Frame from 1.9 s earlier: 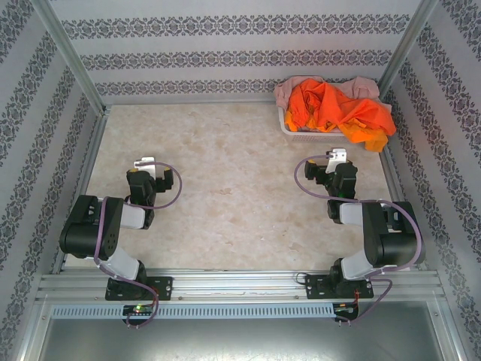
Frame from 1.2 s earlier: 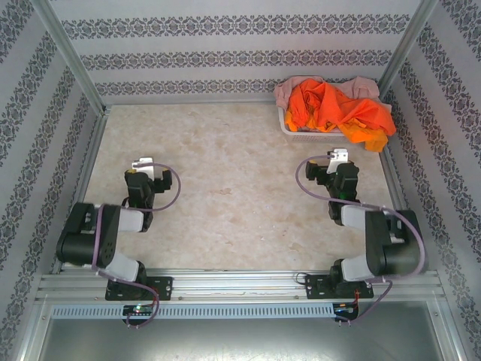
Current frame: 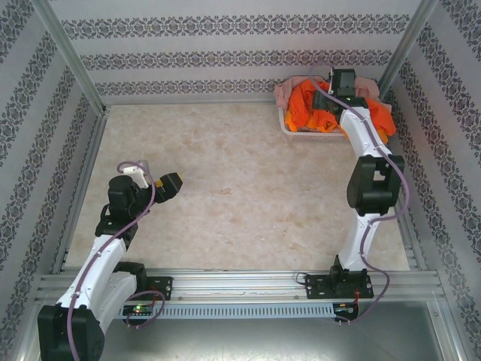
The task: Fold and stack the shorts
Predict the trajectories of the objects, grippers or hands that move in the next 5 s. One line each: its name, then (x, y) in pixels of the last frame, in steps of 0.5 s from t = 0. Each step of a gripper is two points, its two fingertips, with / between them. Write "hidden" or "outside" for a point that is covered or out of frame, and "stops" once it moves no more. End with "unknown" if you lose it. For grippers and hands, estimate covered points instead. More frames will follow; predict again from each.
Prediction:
red-orange drawstring shorts: (337, 107) (333, 105) (330, 100) (316, 89) (251, 141) (211, 172) (210, 172) (208, 172) (208, 172) (210, 171) (211, 165)
robot's left gripper: (162, 182)/(179, 176) (163, 183)/(181, 177) (163, 182)/(180, 175) (163, 180)/(180, 173) (160, 175)/(176, 170) (160, 183)/(175, 174) (154, 213)/(165, 201) (162, 220)/(169, 213) (165, 220)/(172, 214) (172, 213)/(175, 211) (172, 195)/(172, 195)
robot's right gripper: (320, 99)/(342, 101) (331, 101)/(332, 101) (346, 65)/(346, 65) (321, 33)/(321, 33) (254, 44)/(254, 44) (288, 151)/(308, 150) (279, 160)/(299, 158) (280, 167)/(299, 164) (279, 171)/(298, 168) (275, 175)/(294, 172) (260, 188)/(276, 180)

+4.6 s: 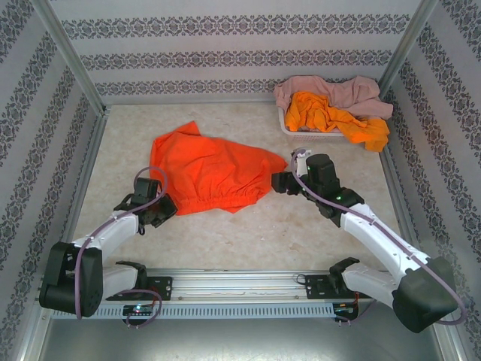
red-orange drawstring shorts: (210, 170) (211, 164) (212, 162) (211, 161) (209, 160) (208, 160) (208, 161) (205, 163) (200, 167) (191, 173) (179, 173)
robot's left gripper: (174, 209)/(174, 209) (171, 187)/(171, 187) (167, 163)/(167, 162) (169, 172)/(169, 172) (169, 174)/(169, 174) (169, 176)/(169, 176) (169, 176)/(169, 176) (158, 155)/(158, 155) (146, 141)/(146, 141) (135, 143)/(135, 143) (127, 133)/(127, 132)
robot's right gripper: (274, 176)/(292, 173) (253, 197)/(267, 186) (238, 215)/(246, 200) (219, 213)/(226, 200) (220, 204)/(227, 196) (219, 205)/(227, 196) (224, 198)/(224, 198) (221, 189)/(221, 189) (209, 200)/(209, 200) (179, 197)/(180, 197) (172, 198)/(183, 177)

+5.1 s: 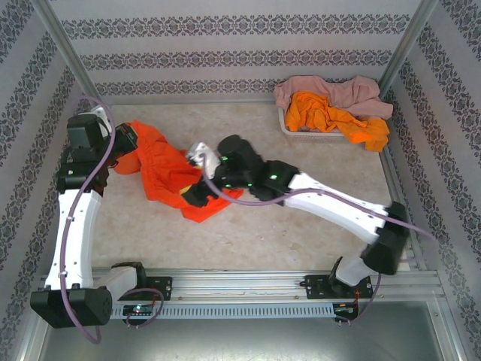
red-orange drawstring shorts: (176, 173) (202, 172) (214, 172) (214, 172) (214, 172) (214, 172) (213, 172) (188, 159) (136, 147) (171, 154) (211, 168)
robot's left gripper: (132, 131)/(132, 131) (236, 122)/(238, 122) (204, 136)/(230, 139) (206, 176)/(225, 182) (204, 180)/(219, 186) (206, 183)/(208, 184) (205, 185)/(205, 185) (145, 135)/(145, 135) (83, 79)/(84, 79) (227, 159)/(227, 159) (278, 187)/(294, 200)
robot's right gripper: (183, 190)/(196, 167) (263, 165)/(286, 161) (276, 165)/(294, 171) (265, 158)/(278, 168) (264, 161)/(278, 167) (264, 161)/(278, 162) (267, 163)/(268, 163) (228, 120)/(228, 120) (169, 76)/(169, 76) (226, 89)/(226, 89) (243, 99)/(254, 103)

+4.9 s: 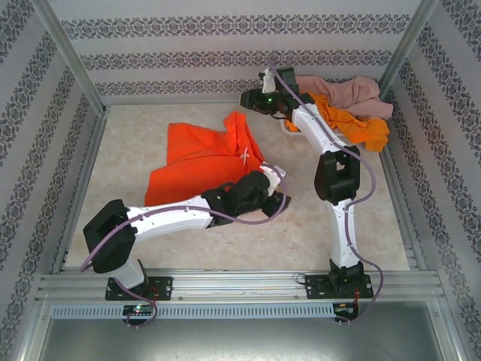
red-orange drawstring shorts: (210, 168) (215, 171) (216, 171) (216, 171) (216, 171) (216, 171) (216, 171) (215, 170) (213, 160) (204, 129) (218, 147)
robot's left gripper: (277, 187)/(288, 195) (196, 155)/(222, 159) (145, 213)/(160, 198) (148, 210)/(157, 198) (150, 205)/(158, 195) (154, 196)/(154, 196) (155, 194)/(155, 194) (155, 195)/(155, 195) (150, 176)/(150, 176) (105, 85)/(105, 84) (116, 113)/(116, 113)
robot's right gripper: (242, 101)/(249, 104) (256, 103)/(274, 107) (281, 167)/(301, 175) (291, 171)/(308, 182) (287, 177)/(302, 188) (278, 188)/(289, 198) (278, 188)/(285, 197) (276, 190)/(279, 194) (277, 176)/(278, 176) (287, 89)/(287, 89) (283, 98)/(283, 98)

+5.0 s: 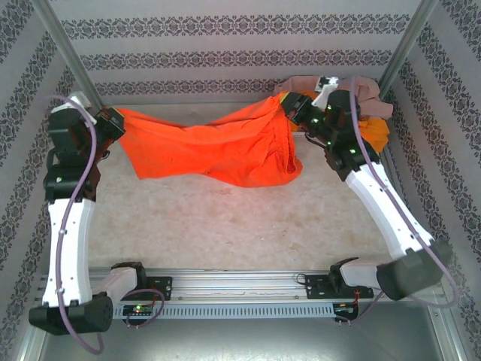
red-orange drawstring shorts: (218, 147) (197, 125) (181, 133) (183, 153) (198, 180) stops
robot's left gripper: (116, 113)/(116, 112) (102, 69)/(102, 69) (65, 88)/(65, 88) (121, 189)/(121, 188) (105, 193)/(122, 180) (133, 193)/(149, 177) (145, 210)/(158, 192) (145, 209)/(158, 191) (143, 208)/(157, 190) (142, 207)/(156, 189) (136, 213)/(151, 194)
robot's right gripper: (283, 97)/(284, 97) (246, 59)/(246, 60) (263, 43)/(263, 43) (258, 177)/(258, 177) (252, 206)/(264, 207) (255, 163)/(274, 171) (254, 151)/(268, 163) (252, 148)/(258, 153) (247, 144)/(247, 144) (237, 142)/(258, 141) (224, 148)/(242, 153)

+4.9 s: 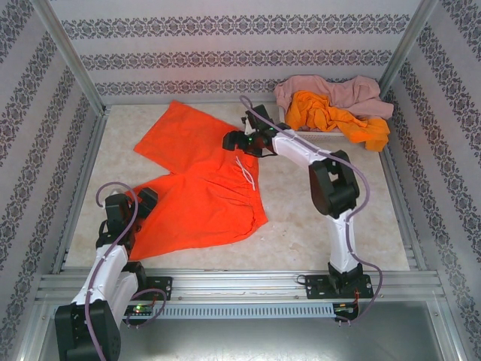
red-orange drawstring shorts: (198, 182) (204, 178) (210, 174) (210, 174) (210, 174) (207, 168) stops
robot's left gripper: (137, 212)/(151, 193) (134, 213)/(149, 194) (133, 214)/(148, 195) (140, 197)/(153, 179) (148, 190)/(161, 172) (144, 185)/(158, 167) (131, 173)/(145, 154) (127, 230)/(138, 208) (135, 246)/(142, 231) (140, 230)/(142, 227) (140, 220)/(140, 219)
robot's right gripper: (226, 146)/(244, 151) (216, 146)/(232, 153) (240, 139)/(256, 149) (230, 138)/(248, 146) (235, 195)/(253, 201) (243, 185)/(260, 192) (243, 170)/(260, 178) (263, 164)/(279, 171) (274, 171)/(289, 182) (275, 178)/(289, 189) (273, 189)/(283, 200)

